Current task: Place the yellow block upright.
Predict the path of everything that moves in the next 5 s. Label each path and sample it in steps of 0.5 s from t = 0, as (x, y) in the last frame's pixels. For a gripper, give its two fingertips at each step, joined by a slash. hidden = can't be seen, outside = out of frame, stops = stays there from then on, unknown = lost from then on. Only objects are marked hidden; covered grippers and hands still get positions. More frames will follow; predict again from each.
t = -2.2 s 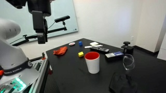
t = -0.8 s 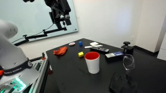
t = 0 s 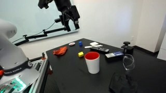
gripper: (78, 29)/(70, 32) (79, 32)/(69, 33) (84, 33)/(74, 35) (87, 32)/(78, 34) (87, 33)/(78, 35) (85, 43)/(76, 45) (84, 47)/(75, 49) (85, 49)/(76, 50) (84, 51)/(75, 50) (84, 51)/(77, 49) (80, 57)/(76, 54)

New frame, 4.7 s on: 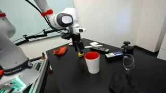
yellow block: (81, 54) (81, 54) (81, 54) (81, 55) (81, 54) (81, 54) (84, 52) (85, 50) (86, 49) (95, 38) (95, 44)
gripper: (82, 54)/(77, 52) (80, 57)/(76, 54) (81, 57)/(77, 55) (82, 56)/(78, 53) (82, 56)/(79, 54) (83, 56)/(81, 54) (89, 52)/(87, 51) (86, 51)/(84, 50) (88, 50)/(86, 49) (96, 39)/(95, 38) (95, 45)/(95, 44)

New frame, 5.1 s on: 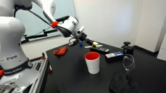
yellow block: (95, 45) (94, 46) (93, 48) (92, 49) (92, 49) (92, 49) (92, 49) (91, 50) stops
gripper: (95, 46)/(95, 45) (94, 49)/(94, 48) (93, 50)/(94, 49) (93, 50)/(93, 49) (93, 50)/(93, 49) (93, 50)/(93, 49) (93, 50)/(93, 49) (93, 52)/(93, 50) (91, 52)/(92, 49) (90, 44)/(90, 42) (91, 40)/(89, 41)

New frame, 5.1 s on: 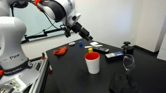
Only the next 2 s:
gripper: (92, 39)/(89, 40) (92, 36)/(88, 37) (92, 39)/(87, 40) (89, 42)/(84, 43) (90, 41)/(84, 41)

